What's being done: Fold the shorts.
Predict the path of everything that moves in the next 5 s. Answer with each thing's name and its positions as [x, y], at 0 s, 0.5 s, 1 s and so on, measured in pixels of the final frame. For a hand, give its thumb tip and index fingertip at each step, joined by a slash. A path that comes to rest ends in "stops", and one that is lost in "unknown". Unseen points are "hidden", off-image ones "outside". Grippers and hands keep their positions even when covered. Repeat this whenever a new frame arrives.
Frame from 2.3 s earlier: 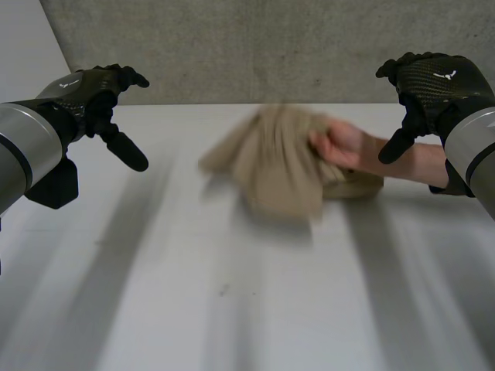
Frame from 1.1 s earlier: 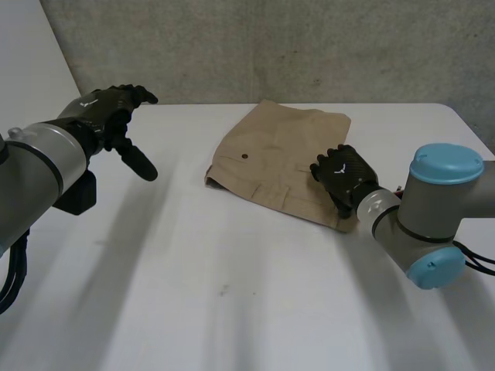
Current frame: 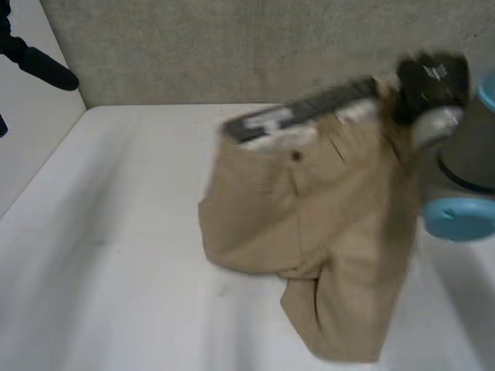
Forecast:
khaki shorts: [317, 213] [340, 251] [319, 232] [282, 201] [220, 203] [217, 207] [217, 200] [217, 191] [227, 230] stops
left robot hand: [74, 83]/[19, 0] [174, 178]/[173, 98] [208, 187]/[212, 137] [196, 116]/[196, 99] [170, 142]/[175, 88] [170, 258]/[171, 189] [163, 254]/[165, 205] [155, 218]/[158, 194] [145, 207]/[145, 193] [145, 223]/[147, 208] [144, 225]/[145, 211]
right robot hand: [398, 116]/[398, 93] [407, 202]/[384, 138] [404, 238]/[366, 177] [400, 256]/[370, 192] [374, 247]/[342, 185] [329, 202]/[294, 158] [320, 186]/[291, 155] [322, 179]/[302, 159] [341, 298]/[313, 264] [329, 298]/[299, 250] [321, 281]/[309, 261]

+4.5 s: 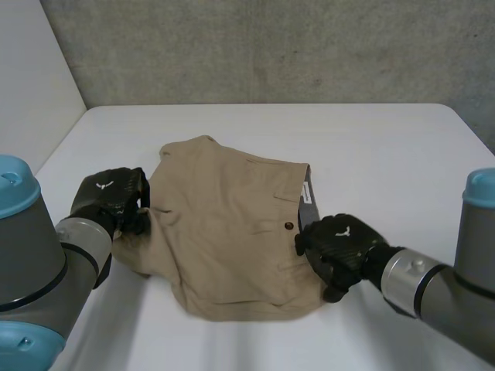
khaki shorts: [227, 232] [225, 230] [238, 223] [251, 216] [253, 214] [254, 212] [255, 210] [255, 209] [255, 208] [255, 205] [271, 234]
left robot hand: [145, 223]/[147, 208] [144, 225]/[145, 211] [150, 193]/[151, 179] [156, 162]/[158, 147] [156, 213]/[163, 178] [156, 265]/[168, 210] [155, 301]/[169, 249] [149, 288]/[159, 252] [144, 274]/[151, 254] [139, 250]/[143, 239] [134, 276]/[141, 265]
right robot hand: [329, 298]/[299, 250] [321, 281]/[309, 261] [343, 210]/[331, 191] [365, 139]/[353, 120] [361, 181]/[350, 162] [357, 222]/[346, 204] [353, 256]/[343, 238] [352, 254]/[343, 238] [351, 252]/[344, 237] [351, 250]/[344, 237] [398, 293]/[383, 279]

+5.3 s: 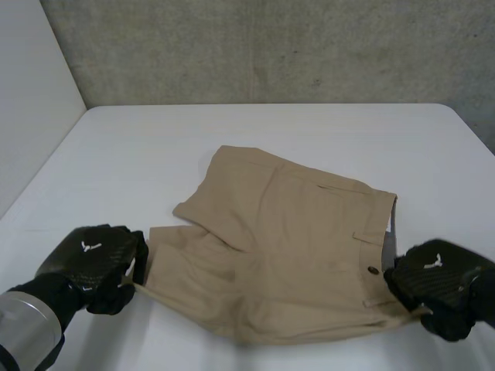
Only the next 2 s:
khaki shorts: [280, 251] [282, 216] [289, 199] stops
left robot hand: [131, 291]/[139, 281] [179, 169]/[186, 159] [213, 143]/[219, 130] [195, 169]/[203, 117] [183, 184]/[194, 109]
right robot hand: [425, 318]/[406, 304] [394, 220]/[387, 202] [399, 196]/[391, 179] [390, 228]/[378, 183] [385, 247]/[370, 185]

